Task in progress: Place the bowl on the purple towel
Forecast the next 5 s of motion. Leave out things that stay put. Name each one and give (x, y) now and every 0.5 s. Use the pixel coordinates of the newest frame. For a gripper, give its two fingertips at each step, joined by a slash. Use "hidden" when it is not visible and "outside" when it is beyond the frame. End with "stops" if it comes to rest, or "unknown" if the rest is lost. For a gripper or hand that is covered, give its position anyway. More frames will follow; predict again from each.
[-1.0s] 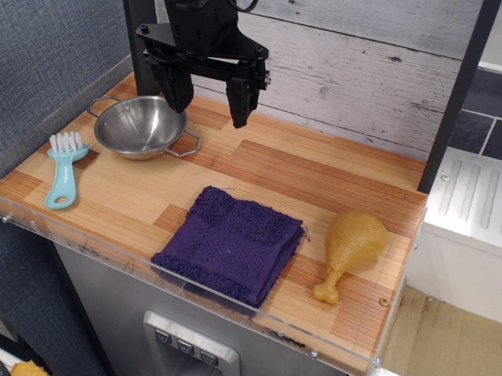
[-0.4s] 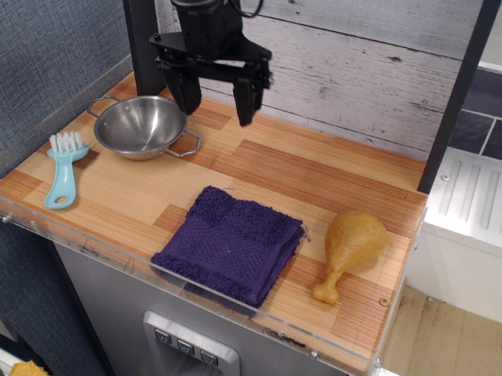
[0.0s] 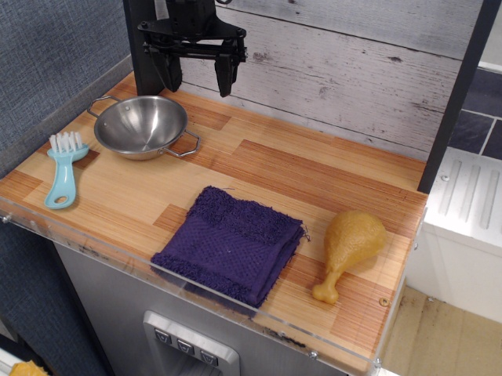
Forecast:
steel bowl with two handles: (142, 128) (142, 128) (142, 128) (141, 127) (134, 122) (131, 106) (132, 101) (158, 142) (185, 183) (202, 205) (220, 226)
black robot gripper: (173, 92)/(224, 96) (164, 105)/(215, 111) (155, 118)/(205, 126) (154, 132)/(198, 139) (165, 132)/(183, 139) (160, 99)/(175, 106) (163, 96)/(179, 103) (192, 144)/(208, 150) (221, 193)/(237, 198) (216, 186)/(246, 196) (210, 180)/(255, 193)

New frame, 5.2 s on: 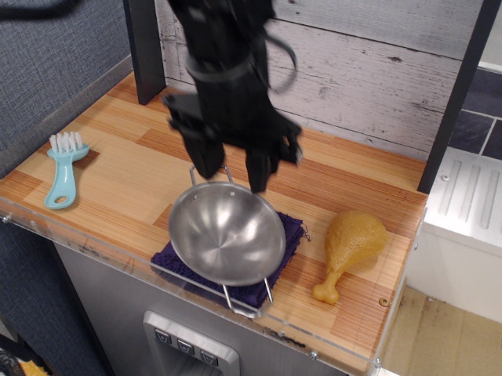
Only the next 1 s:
black robot gripper: (208, 177)/(258, 192) (186, 140)/(238, 154) (165, 103)/(219, 116)

